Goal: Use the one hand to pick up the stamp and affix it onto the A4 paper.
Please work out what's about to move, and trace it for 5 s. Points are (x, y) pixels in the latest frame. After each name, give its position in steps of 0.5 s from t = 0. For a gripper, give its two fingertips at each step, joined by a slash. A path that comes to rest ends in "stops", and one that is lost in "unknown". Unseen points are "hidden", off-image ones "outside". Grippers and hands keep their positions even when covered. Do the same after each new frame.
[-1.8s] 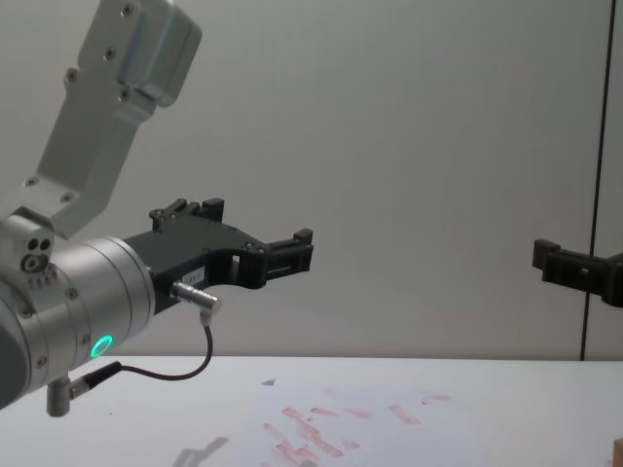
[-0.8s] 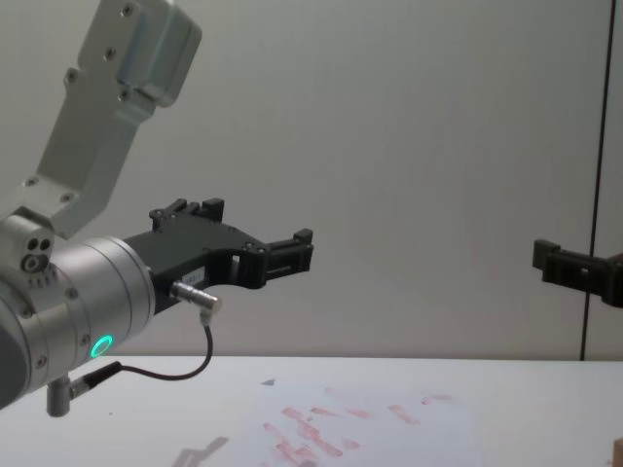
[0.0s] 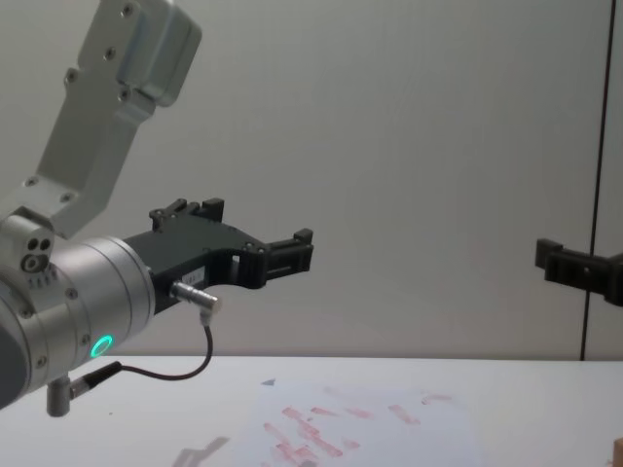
right gripper: (542, 253)/(621, 223) (595, 267)/(621, 237) outside outside outside (621, 464)/(621, 430) outside outside outside outside outside

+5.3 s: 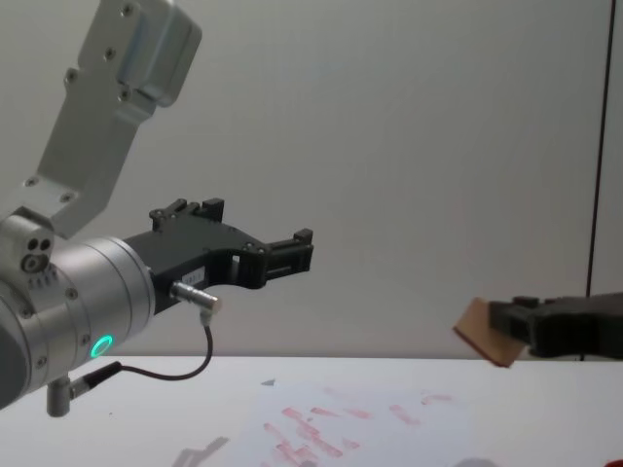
wooden stamp: (493, 332) (436, 389) (407, 456) hidden hidden hidden (448, 360) (550, 366) (614, 391) (621, 424) (621, 450)
white paper with red marks: (356, 432) (356, 432) (355, 433) (349, 437) (345, 438) (343, 429) (341, 425) stops
right gripper: (494, 316)/(516, 308) (436, 372)/(457, 358) (407, 446)/(427, 430) (395, 465)/(416, 465) (388, 465)/(409, 465) (396, 392)/(417, 383) (444, 344)/(464, 331) (548, 350)/(565, 337) (608, 364)/(621, 351) outside outside

